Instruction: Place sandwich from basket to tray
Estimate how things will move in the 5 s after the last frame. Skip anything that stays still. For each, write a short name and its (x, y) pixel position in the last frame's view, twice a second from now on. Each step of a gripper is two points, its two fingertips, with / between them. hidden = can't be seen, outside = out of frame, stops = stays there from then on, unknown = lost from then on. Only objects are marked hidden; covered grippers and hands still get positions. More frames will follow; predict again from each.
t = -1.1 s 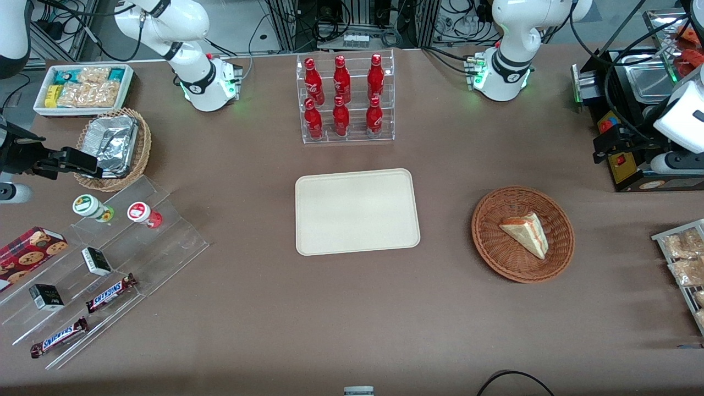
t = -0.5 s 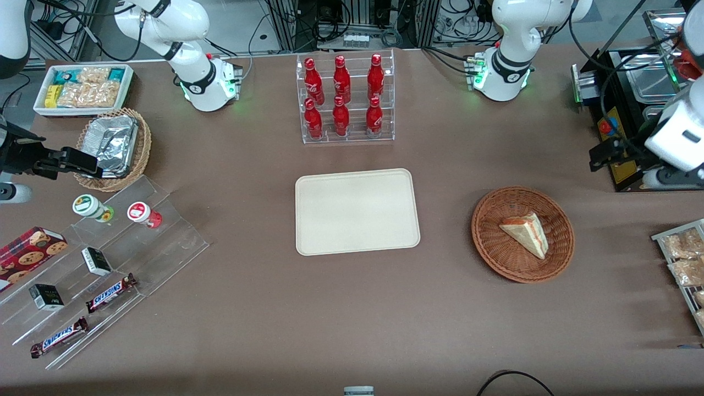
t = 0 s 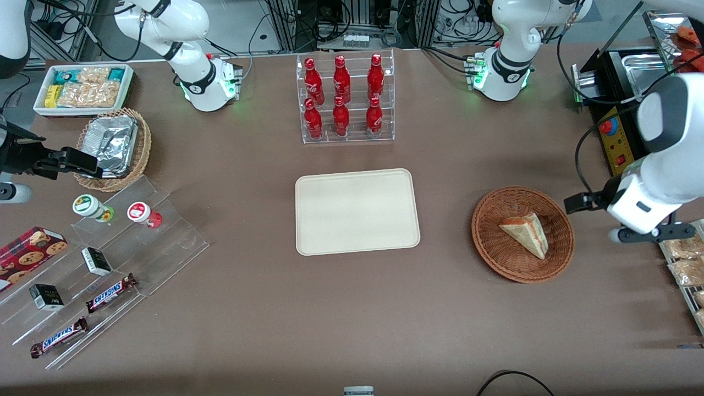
triangular sandwich: (528, 233) (528, 233) (528, 233) (528, 233) (528, 233) (529, 235) (528, 232) (470, 220) (402, 207) (369, 202) (362, 201)
gripper: (569, 209)/(609, 206) (546, 230)/(575, 214) (528, 235)/(549, 214) (521, 233)/(541, 213) (518, 236)/(537, 217) (521, 233)/(530, 223) (529, 227)/(533, 224) (471, 206)/(477, 204) (394, 188)/(400, 187) (365, 187)/(371, 187) (359, 187)/(364, 187)

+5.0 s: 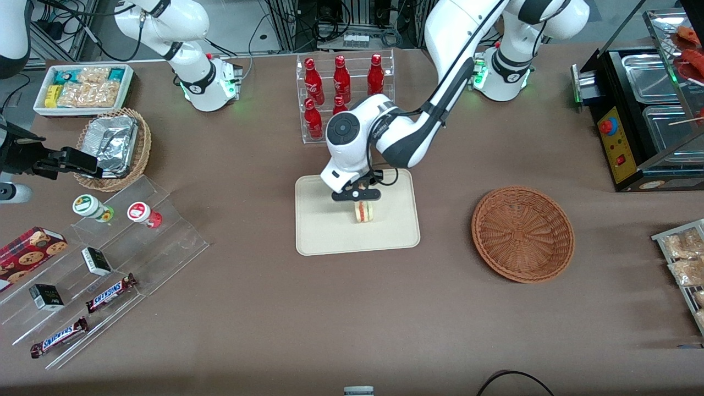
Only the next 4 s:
gripper: (360, 188)/(365, 187) (351, 188)/(356, 188) (351, 195)/(358, 194) (339, 197)/(365, 195) (364, 191)/(398, 183) (429, 188)/(467, 178) (523, 169)/(568, 164) (584, 154)/(628, 153) (577, 152)/(622, 153)

